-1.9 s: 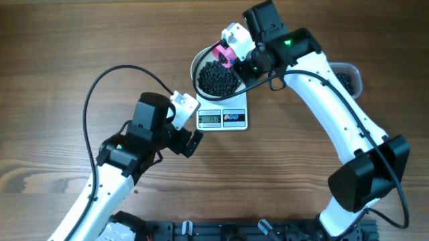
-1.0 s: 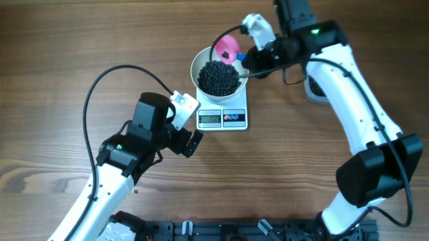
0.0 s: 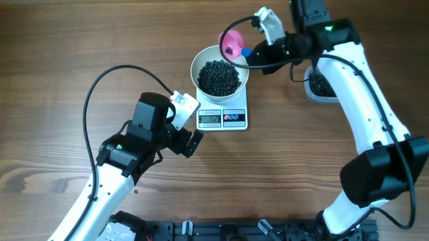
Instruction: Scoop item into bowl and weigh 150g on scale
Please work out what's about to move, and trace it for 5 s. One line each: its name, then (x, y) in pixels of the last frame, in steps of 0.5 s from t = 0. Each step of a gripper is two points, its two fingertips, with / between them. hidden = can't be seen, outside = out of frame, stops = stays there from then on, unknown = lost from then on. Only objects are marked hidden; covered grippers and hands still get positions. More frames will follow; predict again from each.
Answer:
pink scoop with blue handle: (235, 46) (319, 35) hidden hidden hidden (250, 31) (227, 41) (226, 62) (227, 67) stops
robot's right gripper: (251, 58)/(252, 58) (328, 56)/(328, 56) (356, 74)/(357, 74) (354, 78)/(355, 78) (317, 54)/(318, 54) (255, 49)/(255, 48) (240, 58)/(241, 58) (238, 73)/(238, 73) (239, 78)/(240, 78) stops

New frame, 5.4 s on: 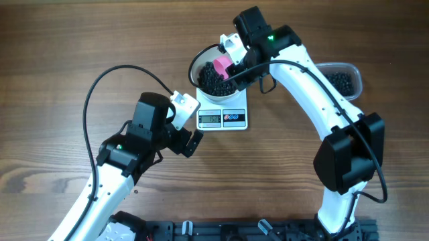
pink scoop with blue handle: (225, 68) (226, 62) (230, 54) (238, 47) (252, 42) (298, 49) hidden hidden hidden (249, 37) (224, 54)
robot's right gripper: (236, 79)/(237, 79) (239, 78)/(240, 78) (244, 71)/(245, 71) (246, 61)/(247, 60) (251, 59)/(252, 59) (315, 62)/(316, 62) (347, 84)/(348, 84) (351, 83)/(352, 83) (317, 65)/(318, 65) (249, 51)/(249, 51) (237, 69)/(238, 69)

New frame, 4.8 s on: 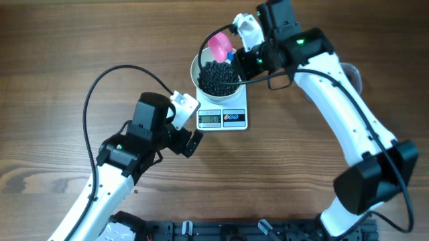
pink scoop with blue handle: (222, 49) (228, 62) (227, 65) (226, 68) (227, 69) (231, 61) (234, 52) (235, 46) (254, 43) (296, 34) (337, 51)
robot's right gripper: (234, 65)/(235, 65) (239, 74)/(239, 74) (239, 78)/(239, 77) (238, 80)/(238, 79) (236, 82)/(237, 82) (244, 68)/(244, 68) (244, 61)/(245, 61) (245, 61)/(245, 61) (258, 55)/(258, 55) (309, 52)/(310, 52) (347, 67)/(348, 67)

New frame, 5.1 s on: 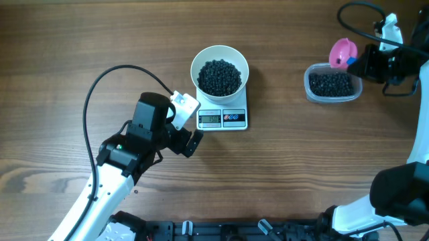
pink scoop with blue handle: (345, 55) hidden hidden hidden (342, 56) (335, 47) (340, 43) (332, 61) (325, 75) (322, 82) (323, 85)
robot's right gripper: (349, 70)/(350, 70) (351, 84)/(351, 84) (352, 82)/(353, 82) (352, 83)/(353, 83) (339, 69)/(340, 69) (334, 55)/(335, 55) (336, 56)/(336, 56) (328, 71)/(328, 72) (327, 76)/(327, 77) (328, 74)/(329, 79) (323, 81)/(329, 95)

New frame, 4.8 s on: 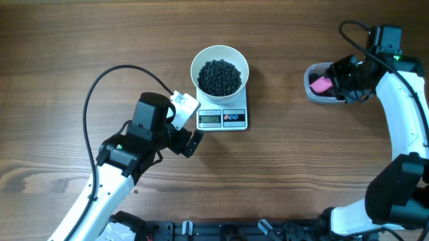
robot's right gripper: (325, 77)/(330, 88) (320, 80)/(331, 104) (321, 79)/(335, 109) (324, 69)/(337, 99) (323, 71)/(338, 101) (331, 62)/(345, 93) (350, 54)/(365, 88) (359, 37)/(371, 72) (374, 27)/(393, 60) (387, 14)/(410, 47) (382, 6)/(422, 28)

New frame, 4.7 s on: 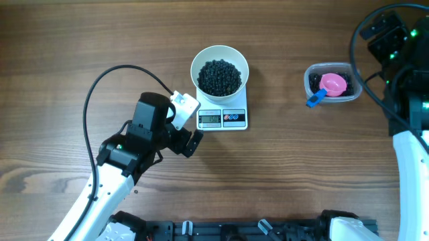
robot's left gripper: (175, 112)/(202, 133) (175, 112)/(202, 133) (175, 112)/(202, 133) (175, 112)/(202, 133) (175, 112)/(202, 133) (175, 112)/(202, 133) (175, 112)/(202, 133) (175, 112)/(202, 133) (175, 112)/(202, 133) (173, 110)/(201, 132) (148, 103)/(186, 129)
robot's right gripper: (381, 15)/(410, 44) (369, 4)/(418, 11) (350, 40)/(400, 38) (334, 94)/(380, 92) (325, 112)/(368, 110) (322, 118)/(364, 116) (316, 123)/(355, 121) stops

